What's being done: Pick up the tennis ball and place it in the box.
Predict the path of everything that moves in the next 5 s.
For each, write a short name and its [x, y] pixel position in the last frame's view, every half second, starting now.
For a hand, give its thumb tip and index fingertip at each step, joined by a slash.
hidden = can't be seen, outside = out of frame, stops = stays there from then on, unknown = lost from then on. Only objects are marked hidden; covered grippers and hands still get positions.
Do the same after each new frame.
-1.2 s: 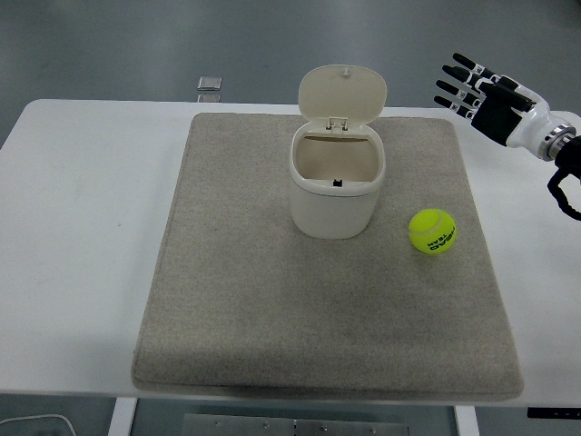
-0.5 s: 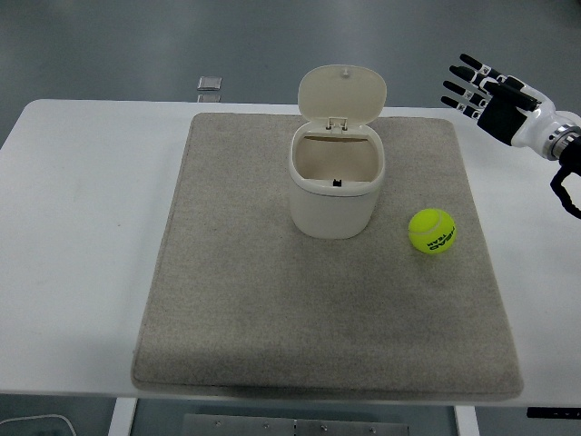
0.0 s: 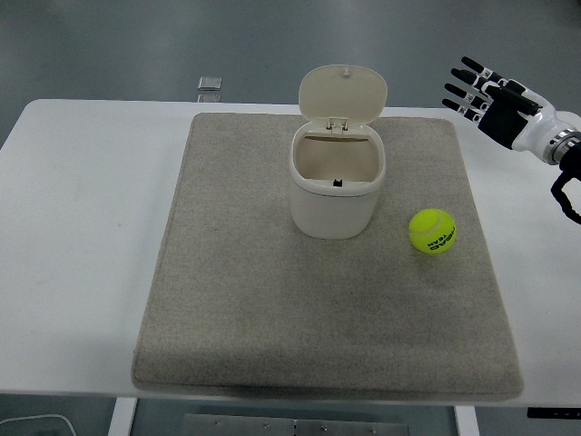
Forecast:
yellow tennis ball: [432, 231] [432, 231] [432, 231] [432, 231] [432, 231] [432, 231] [432, 231] [432, 231] [432, 231] [433, 232] [431, 213]
black and white robot hand: [488, 89]/[463, 59] [487, 89]/[459, 54] [455, 120]/[454, 80] [465, 169]/[446, 119] [463, 211]/[432, 156] [454, 233]/[422, 179] [445, 251]/[416, 195] [438, 255]/[409, 198] [433, 257]/[404, 205] [429, 255]/[404, 214] [424, 234]/[403, 201]

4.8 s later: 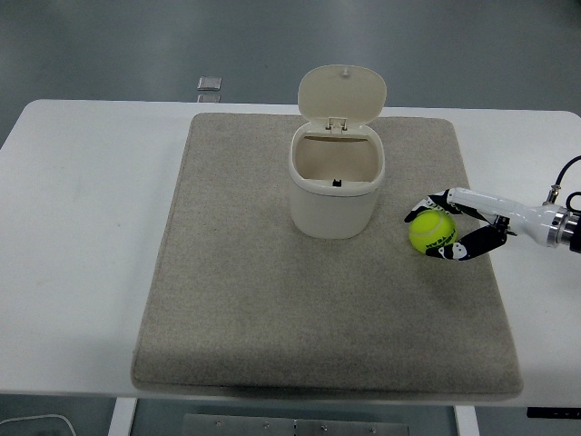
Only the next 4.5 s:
yellow tennis ball: [433, 233] [429, 192] [403, 149] [365, 139] [352, 143] [355, 153] [346, 179] stops
black and white robot hand: [427, 253]/[405, 220] [421, 213]/[400, 180] [399, 172]/[370, 138] [360, 163]/[333, 127] [346, 166]/[320, 129] [350, 173]/[320, 121] [355, 183]/[322, 122] [398, 181]/[360, 118] [456, 145]/[443, 100] [469, 115]/[451, 78]

